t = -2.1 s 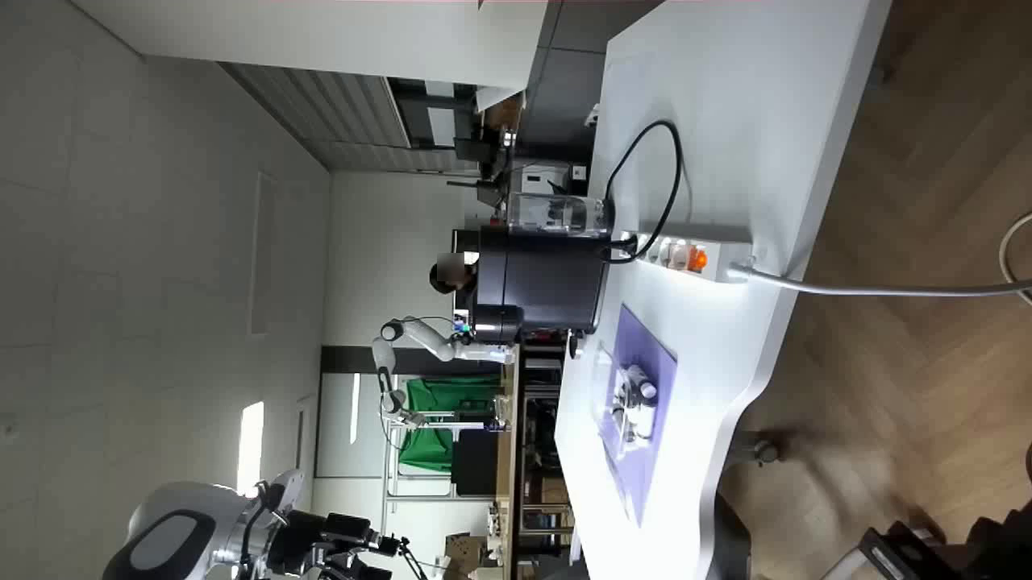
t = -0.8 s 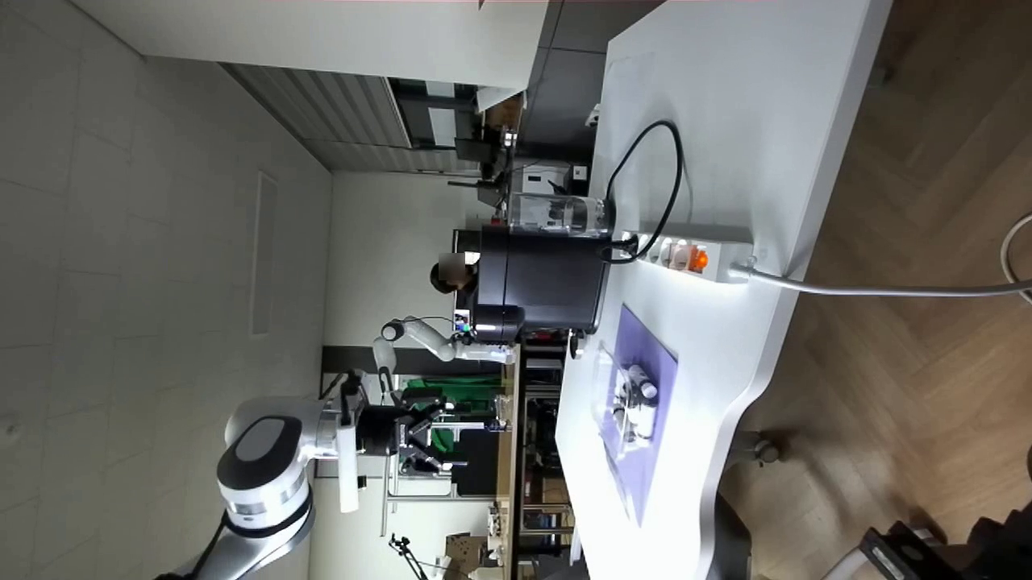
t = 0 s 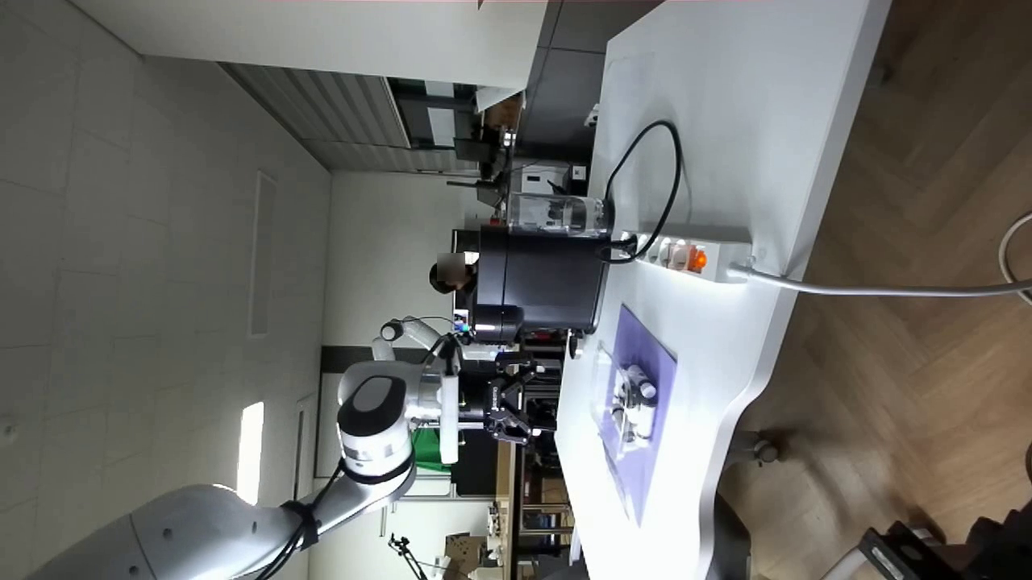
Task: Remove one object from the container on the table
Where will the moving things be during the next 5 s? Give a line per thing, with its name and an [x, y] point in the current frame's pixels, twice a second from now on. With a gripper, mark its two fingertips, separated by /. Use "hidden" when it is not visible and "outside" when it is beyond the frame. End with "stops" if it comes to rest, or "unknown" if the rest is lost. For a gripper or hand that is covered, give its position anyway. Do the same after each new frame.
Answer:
black two-finger gripper: [553, 369]/[555, 429] [580, 371]/[577, 421] [589, 368]/[585, 415] [604, 372]/[600, 419] [622, 382]/[618, 430] [624, 383]/[613, 415] [621, 385]/[614, 392] [608, 371]/[606, 383] [606, 396]/[593, 424] [609, 401]/[589, 428] [616, 403]/[595, 422]

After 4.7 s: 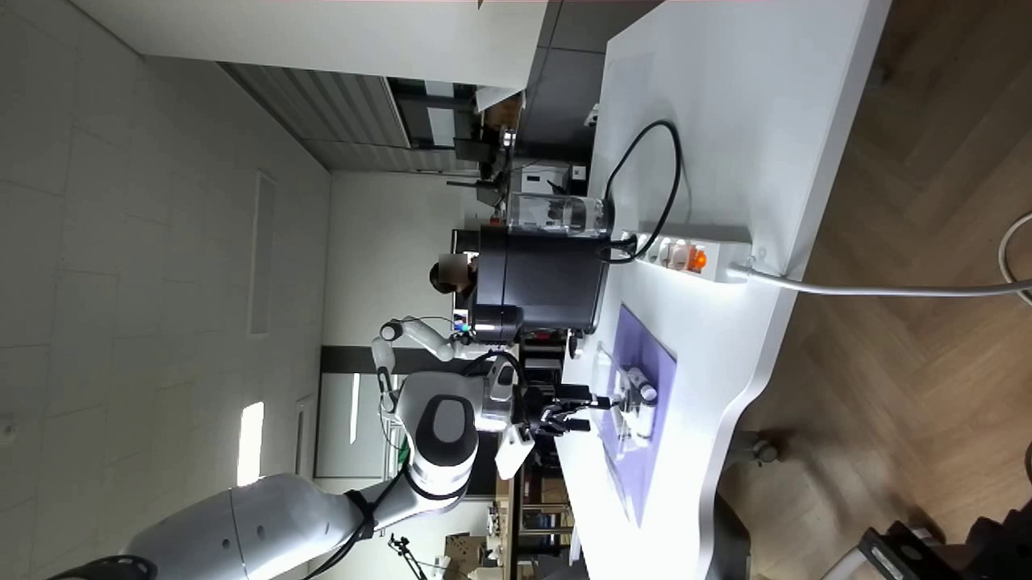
small silver cylindrical bottle: [621, 409] [621, 409] [619, 409] [605, 380] [590, 350] [590, 318] [613, 297] [622, 305] [606, 302] [590, 296] [609, 315]
black two-finger gripper: [611, 403]/[590, 425] [620, 403]/[599, 419] [624, 406]/[613, 417] [608, 375]/[598, 385] [593, 344]/[584, 353] [592, 312]/[584, 320] [615, 292]/[608, 303] [622, 298]/[617, 312] [606, 295]/[602, 310] [590, 288]/[588, 304] [607, 308]/[602, 326]

